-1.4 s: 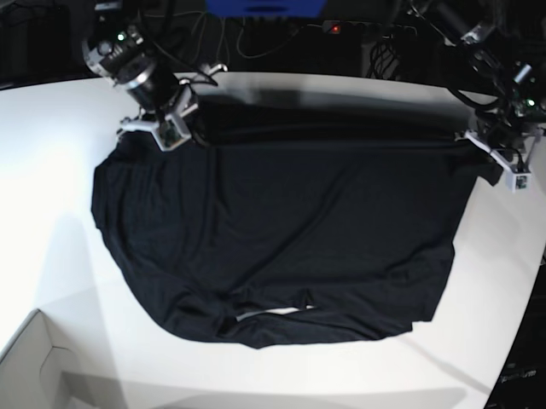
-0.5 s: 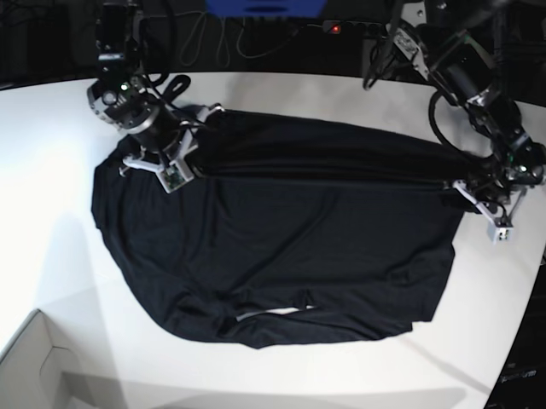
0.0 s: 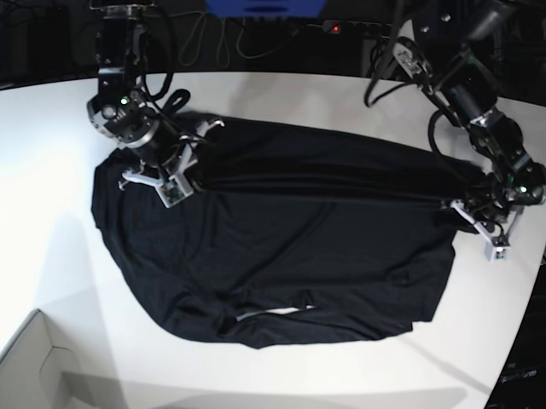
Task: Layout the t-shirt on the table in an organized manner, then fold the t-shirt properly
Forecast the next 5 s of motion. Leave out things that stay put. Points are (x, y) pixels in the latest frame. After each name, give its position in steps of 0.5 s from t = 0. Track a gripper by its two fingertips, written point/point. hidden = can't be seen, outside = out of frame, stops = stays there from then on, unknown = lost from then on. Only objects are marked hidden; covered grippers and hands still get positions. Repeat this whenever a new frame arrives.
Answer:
black long-sleeved t-shirt: (280, 231) (279, 231) (279, 232) (279, 232) (279, 232) (279, 232) (279, 232) (279, 232) (279, 232) (285, 230) (293, 226)
robot's left gripper: (467, 217)/(464, 217) (463, 221)/(460, 220) (468, 221)/(460, 220) (501, 211)/(481, 212) (516, 163)/(476, 172) (501, 163)/(463, 174) (490, 184)/(454, 198) (479, 190)/(446, 201) (453, 193)/(451, 194) (486, 177)/(484, 178) (487, 174)/(485, 175)
robot's right gripper: (202, 186)/(200, 187) (202, 184)/(201, 185) (200, 172)/(183, 182) (197, 138)/(180, 149) (203, 125)/(181, 137) (205, 116)/(181, 130) (206, 115)/(181, 130) (206, 116)/(181, 130) (206, 120)/(181, 134) (175, 122)/(150, 133) (207, 117)/(182, 129)

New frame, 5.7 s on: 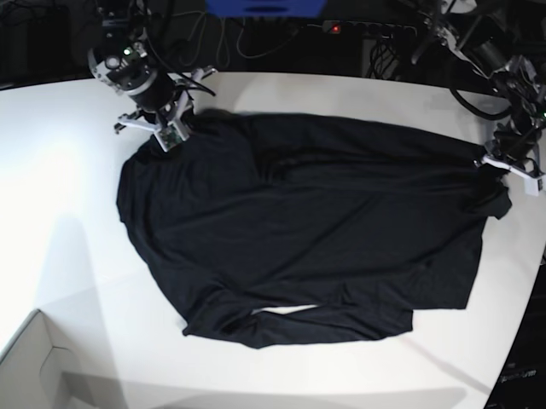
robot's right gripper: (193, 129)/(192, 130) (183, 167)/(181, 168) (167, 161)/(166, 161) (155, 164)/(154, 165) (235, 128)/(216, 143) (284, 119)/(264, 141) (284, 134)/(265, 152) (281, 151)/(280, 151) (276, 201)/(275, 201) (274, 205)/(273, 205) (230, 214)/(201, 230)

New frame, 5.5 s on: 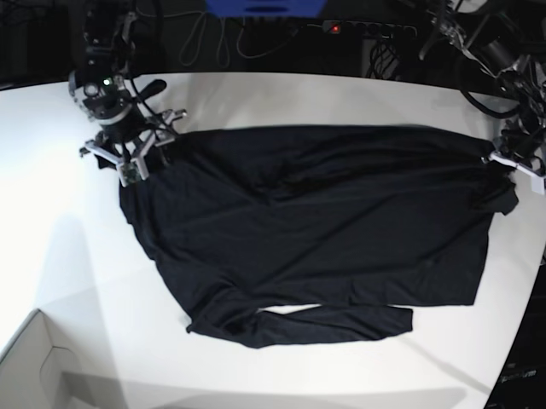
black long-sleeved t-shirt: (311, 225) (311, 223) (311, 221) (312, 216) (317, 203) (321, 190) (323, 181) stops
robot's left gripper: (495, 171)/(493, 172) (495, 170)/(493, 171) (495, 170)/(493, 170) (497, 162)/(495, 163) (515, 125)/(513, 125) (516, 123)/(514, 124) (525, 119)/(508, 124) outside/(523, 125) outside outside/(522, 211) (538, 217)/(512, 227)
robot's right gripper: (169, 165)/(139, 174) (177, 138)/(148, 150) (180, 144)/(155, 154) (164, 124)/(160, 125) (166, 95)/(162, 96) (171, 84)/(167, 86) (174, 87)/(164, 92) (172, 93)/(162, 98) (168, 93)/(142, 107) (159, 202)/(129, 215) (190, 249)/(163, 256)

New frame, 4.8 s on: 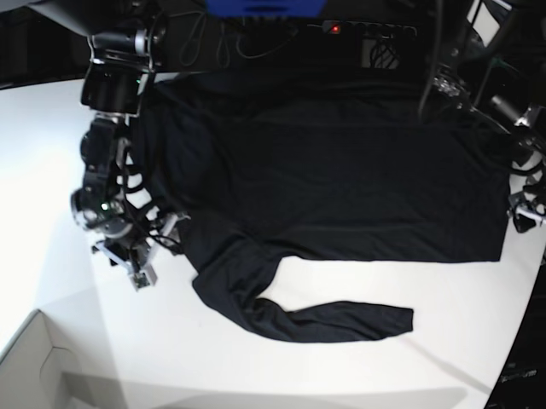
black long-sleeved t-shirt: (323, 181) (323, 181) (323, 181) (323, 181) (323, 181) (323, 181) (321, 181) (318, 181) (316, 176) (316, 163) (316, 149)
robot's left gripper: (542, 216)/(516, 226) (530, 222)/(506, 233) (496, 251)/(472, 258) (517, 249)/(494, 261) (507, 240)/(481, 248) (507, 240)/(481, 248) (485, 247)/(483, 247) (469, 258)/(467, 258) (480, 261)/(478, 261) (493, 225)/(491, 226) (513, 192)/(511, 192)
robot's right gripper: (175, 247)/(147, 256) (199, 246)/(173, 253) (200, 242)/(199, 242) (203, 240)/(202, 240) (199, 240)/(198, 240) (198, 240)/(197, 240) (197, 241)/(196, 241) (177, 249)/(176, 249) (157, 233)/(156, 233) (151, 200)/(150, 200) (146, 151)/(145, 151)

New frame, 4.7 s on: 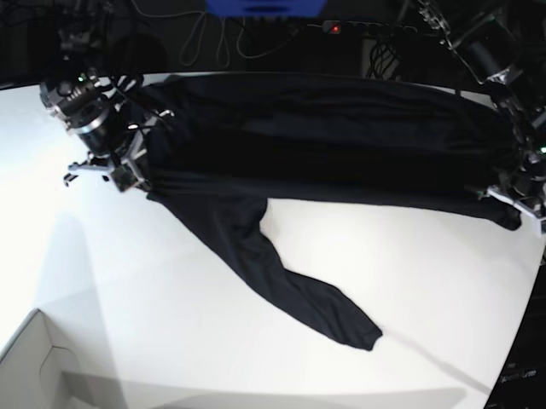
robot's left gripper: (506, 212)/(504, 213) (510, 174)/(508, 174) (497, 154)/(495, 154) (506, 152)/(486, 153) (528, 162)/(508, 166) (454, 254)/(432, 256) (316, 279)/(292, 278) (281, 266)/(258, 265) (292, 254)/(269, 256) (289, 256)/(266, 258) (280, 252)/(275, 253)
robot's right gripper: (148, 187)/(147, 187) (147, 138)/(146, 139) (151, 119)/(150, 120) (156, 109)/(143, 118) (140, 132)/(126, 140) (140, 135)/(126, 143) (141, 134)/(127, 141) (138, 139)/(124, 147) stops

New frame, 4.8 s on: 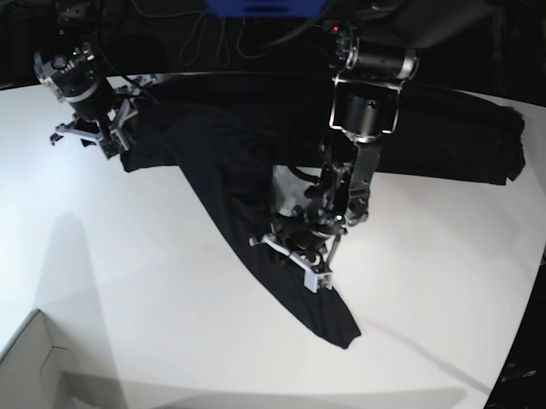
black long-sleeved t-shirt: (314, 147) (314, 146) (319, 141) (323, 134) (322, 135) (322, 135) (322, 134) (323, 133) stops
robot's left gripper: (282, 254)/(272, 255) (275, 243)/(274, 243) (324, 264)/(323, 264) (409, 205)/(408, 206) (430, 159)/(429, 159) (432, 160)/(431, 160) (431, 158)/(431, 159) (432, 158)/(432, 159) (433, 159)/(432, 159) (430, 152)/(429, 152) (435, 131)/(426, 138)
robot's right gripper: (134, 138)/(121, 146) (134, 138)/(121, 145) (136, 138)/(122, 146) (148, 138)/(135, 147) (166, 136)/(153, 145) (208, 168)/(186, 186) (250, 176)/(230, 194) (228, 183)/(227, 184) (192, 157)/(191, 158) (201, 114)/(199, 114) (195, 118)/(194, 119)

